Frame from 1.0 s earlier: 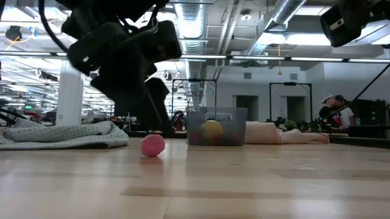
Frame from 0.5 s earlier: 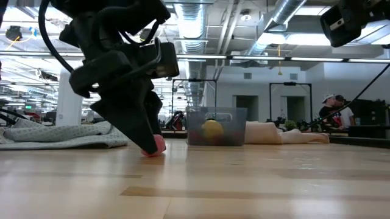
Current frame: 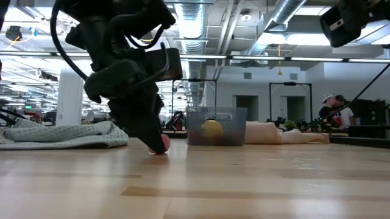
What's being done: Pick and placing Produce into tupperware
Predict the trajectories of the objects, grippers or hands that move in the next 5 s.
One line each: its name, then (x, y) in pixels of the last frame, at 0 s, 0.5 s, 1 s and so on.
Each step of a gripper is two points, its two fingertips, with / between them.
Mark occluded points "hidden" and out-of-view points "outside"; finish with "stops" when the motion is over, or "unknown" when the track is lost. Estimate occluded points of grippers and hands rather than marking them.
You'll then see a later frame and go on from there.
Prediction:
pink round toy fruit: (159, 144) (185, 118) (210, 92) (207, 122) (200, 129) stops
robot's left gripper: (163, 151)/(160, 152) (219, 100)/(219, 99) (214, 95)/(216, 95) (213, 95)/(218, 94) (243, 43)/(244, 31) outside outside (102, 20)/(77, 2) (93, 19)/(65, 3) (90, 30)/(71, 18) (88, 39)/(68, 29)
robot's right gripper: outside outside outside/(333, 5) (339, 0)/(309, 29) outside/(306, 18) outside/(338, 3) (371, 7)/(337, 28) (350, 27)/(324, 41) (351, 21)/(322, 35) (355, 19)/(325, 33) (336, 14)/(315, 28)

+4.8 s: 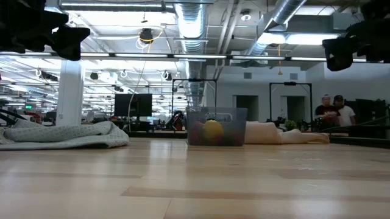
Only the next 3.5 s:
robot's left gripper: (89, 33)/(68, 22) (88, 41)/(67, 29) stops
robot's right gripper: (349, 30)/(322, 43) (328, 26)/(310, 40) (313, 47)/(302, 62) stops

